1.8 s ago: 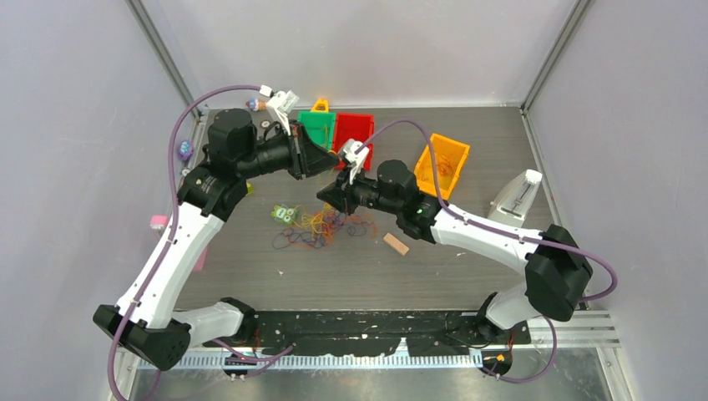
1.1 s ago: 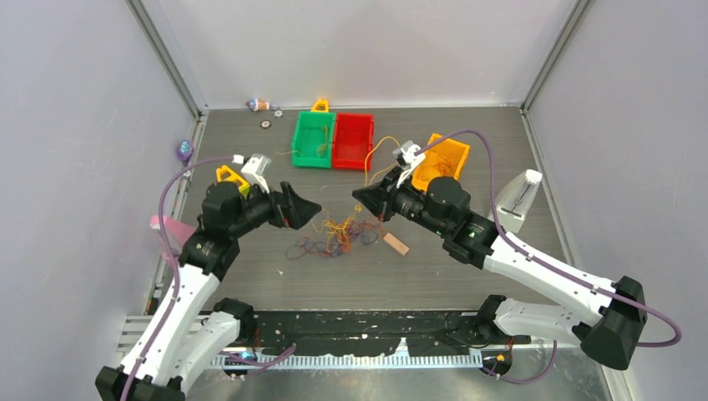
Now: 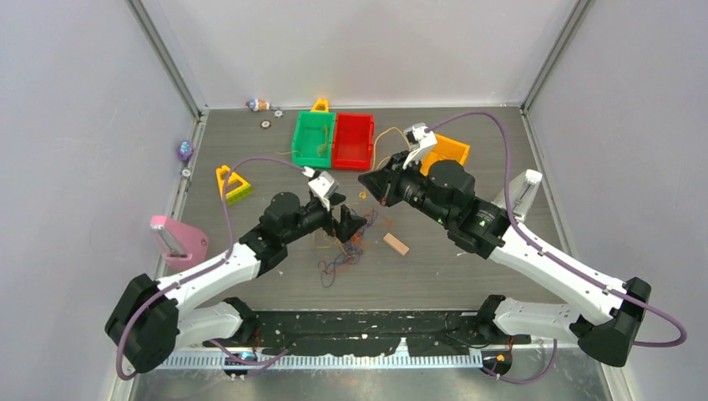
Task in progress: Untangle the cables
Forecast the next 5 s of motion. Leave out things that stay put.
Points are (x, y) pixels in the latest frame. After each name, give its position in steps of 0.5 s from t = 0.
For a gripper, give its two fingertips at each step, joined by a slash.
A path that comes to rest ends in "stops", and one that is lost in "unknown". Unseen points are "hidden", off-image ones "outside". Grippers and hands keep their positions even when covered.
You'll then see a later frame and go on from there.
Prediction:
yellow cable: (374, 181) (387, 155) (463, 109) (417, 155) (380, 170) (358, 159) (322, 136) (319, 124) (316, 139) stops
yellow cable: (337, 238) (334, 254) (326, 258) stops
robot's left gripper: (345, 199)/(366, 219) (343, 227)/(361, 237) (313, 232)/(337, 236) (302, 201)/(333, 209) (338, 193)/(359, 213) (346, 195)/(347, 195) (316, 152)/(316, 152) (306, 123)/(316, 120) (285, 134)/(303, 128) (278, 152)/(301, 144) (291, 148)/(316, 144)
robot's right gripper: (360, 177)/(361, 176) (382, 142)/(383, 142) (445, 112)/(447, 112) (411, 142)/(412, 142) (378, 162)/(379, 161) (358, 166)/(359, 165) (316, 136)/(316, 135) (305, 108)/(315, 109) (300, 119)/(321, 120) (367, 122)/(391, 121) (382, 175)/(406, 175)

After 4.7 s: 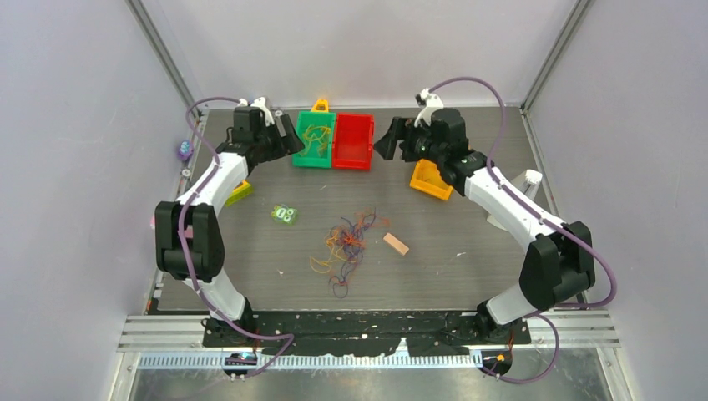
yellow cable: (316, 145) (316, 145) (316, 145) (316, 146) (314, 152) (310, 158) stops
yellow cable: (315, 140) (315, 140) (315, 141) (315, 143) (314, 150) stops
yellow cable: (326, 254) (326, 254) (326, 254) (326, 254) (326, 254) (326, 254) (326, 254) (326, 254) (326, 254) (330, 255) (340, 255)
purple cable: (356, 235) (356, 235) (356, 235) (356, 235) (356, 235) (356, 235) (356, 235) (356, 235) (356, 235) (359, 231) (372, 208)
robot's left gripper: (280, 153)/(304, 145) (303, 135)/(328, 133) (312, 137)/(331, 135) (321, 143)/(322, 143) (316, 165)/(317, 164) (300, 158)/(326, 156) (287, 179)/(315, 177) (306, 224)/(327, 225) (321, 223)/(340, 228) (340, 230)/(349, 232) (346, 240)/(346, 240)
robot's right gripper: (376, 146)/(400, 145) (385, 178)/(409, 176) (386, 179)/(410, 178) (386, 177)/(410, 176) (388, 176)/(412, 175) (389, 181)/(414, 179) (377, 198)/(401, 195) (365, 224)/(383, 218) (369, 224)/(378, 222) (371, 213)/(372, 212) (384, 173)/(385, 173)

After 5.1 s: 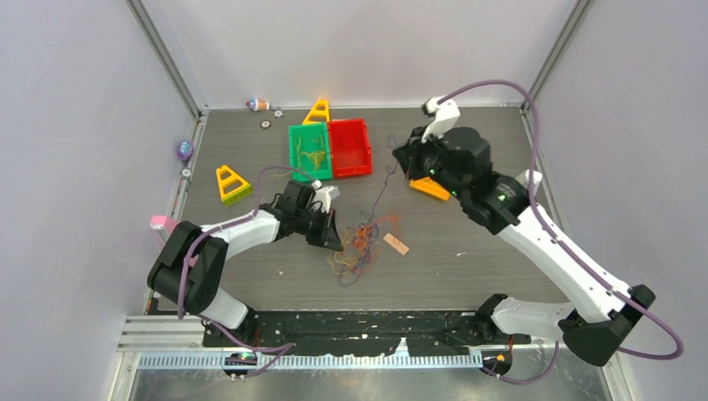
yellow cable: (344, 255) (336, 253) (327, 246) (330, 244) (332, 246) (337, 244) (367, 235) stops
purple cable: (377, 199) (395, 162) (405, 165) (395, 173) (392, 173) (388, 180) (377, 193) (376, 177) (363, 149) (353, 135) (351, 143)
purple cable: (354, 260) (361, 247) (355, 243) (371, 244) (370, 243) (374, 242) (403, 245) stops
orange cable: (363, 238) (349, 237) (347, 233) (363, 235) (362, 237) (366, 236) (394, 234) stops
robot's left gripper: (342, 247)/(343, 247) (328, 256)/(328, 256) (302, 240)/(320, 242) (325, 196)/(348, 207) (372, 200)/(386, 210) (389, 187)/(390, 187) (384, 171)/(384, 171) (373, 146)/(374, 146) (362, 129)/(363, 129) (354, 118)/(354, 118) (344, 126)/(354, 126)
robot's right gripper: (395, 151)/(397, 151) (431, 103)/(432, 103) (447, 104)/(448, 103) (412, 124)/(413, 123) (404, 122)/(405, 122) (418, 149)/(419, 149) (411, 178)/(412, 178) (388, 168)/(388, 168) (360, 131)/(361, 131) (351, 124)/(352, 124) (347, 138)/(359, 139)

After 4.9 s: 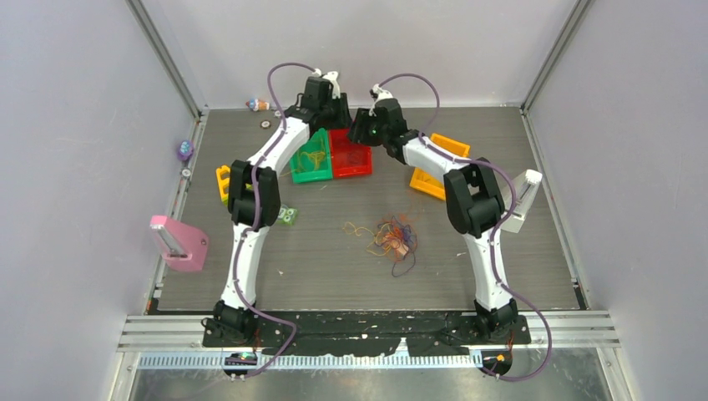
robot's left gripper: (345, 123)/(354, 123) (333, 128)/(349, 128) (325, 139)/(345, 140) (331, 147)/(351, 148) (344, 143)/(345, 143) (345, 149)/(356, 149) (315, 152)/(345, 155) (289, 205)/(321, 208) (322, 229)/(347, 238) (341, 235)/(363, 243) (333, 225)/(356, 232)
robot's right gripper: (346, 136)/(357, 137) (356, 137)/(371, 138) (391, 155)/(408, 156) (404, 165)/(422, 165) (406, 166)/(424, 166) (406, 166)/(424, 166) (402, 184)/(430, 185) (407, 208)/(434, 209) (407, 228)/(428, 228) (398, 239)/(409, 238) (402, 233)/(403, 233)

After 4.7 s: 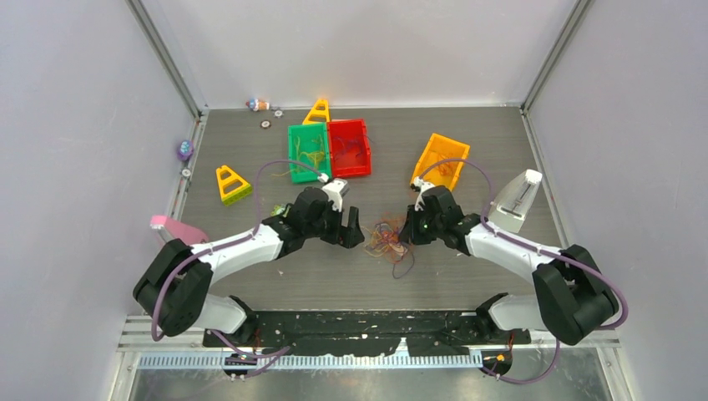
yellow cable: (376, 238) (375, 237) (363, 232) (350, 225) (344, 219) (333, 216) (330, 209) stops
purple cable: (399, 247) (399, 246) (404, 240) (412, 230) (418, 226) (422, 228) (418, 234) stops
orange cable: (391, 236) (391, 235) (396, 232) (406, 228) (410, 225) (403, 228) (398, 231) stops
robot's left gripper: (341, 229)/(363, 237) (323, 222)/(350, 229) (340, 224)/(341, 224) (295, 216)/(296, 215) (257, 211)/(258, 211) (255, 209)/(256, 209) (278, 195)/(279, 194) (274, 190)/(274, 190) (268, 189)/(269, 188) stops
robot's right gripper: (400, 238)/(400, 238) (403, 231)/(404, 231) (407, 231)/(408, 231) (450, 214)/(451, 215) (469, 220)/(470, 220) (461, 218)/(466, 220) (396, 217)/(424, 214) (372, 217)/(398, 211) (380, 228)/(407, 222) (382, 222)/(411, 216) (387, 225)/(416, 219)

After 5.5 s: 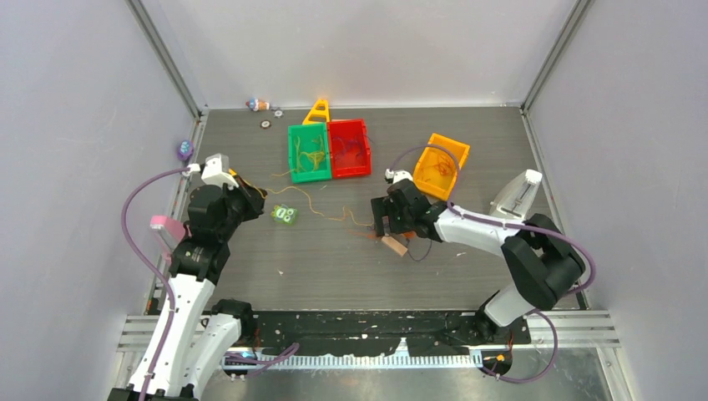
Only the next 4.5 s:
yellow cable: (324, 207) (330, 206) (338, 204) (351, 213) (364, 233) (361, 237) (361, 236) (353, 229) (343, 224) (340, 224)
purple cable: (417, 236) (430, 240) (440, 241) (440, 238) (431, 239) (431, 241) (428, 244) (415, 238) (401, 233) (395, 236)
orange cable: (396, 233) (417, 235) (434, 235) (438, 235) (427, 238) (424, 238) (414, 236) (396, 231) (383, 228) (382, 234)
robot's left gripper: (263, 191)/(264, 190) (250, 192)/(251, 192) (218, 193)/(219, 192) (270, 196)/(288, 192) (343, 207)/(365, 218) (393, 213)/(409, 225) (404, 227)/(405, 228) (376, 204)/(377, 204) (374, 210)/(374, 210) (369, 207)/(369, 208)
robot's right gripper: (376, 228)/(404, 221) (391, 226)/(396, 225) (442, 219)/(443, 219) (428, 222)/(429, 222) (417, 226)/(418, 226) (414, 228)/(415, 228) (410, 227)/(419, 226) (408, 236)/(431, 235) (385, 231)/(411, 223) (370, 224)/(392, 218)

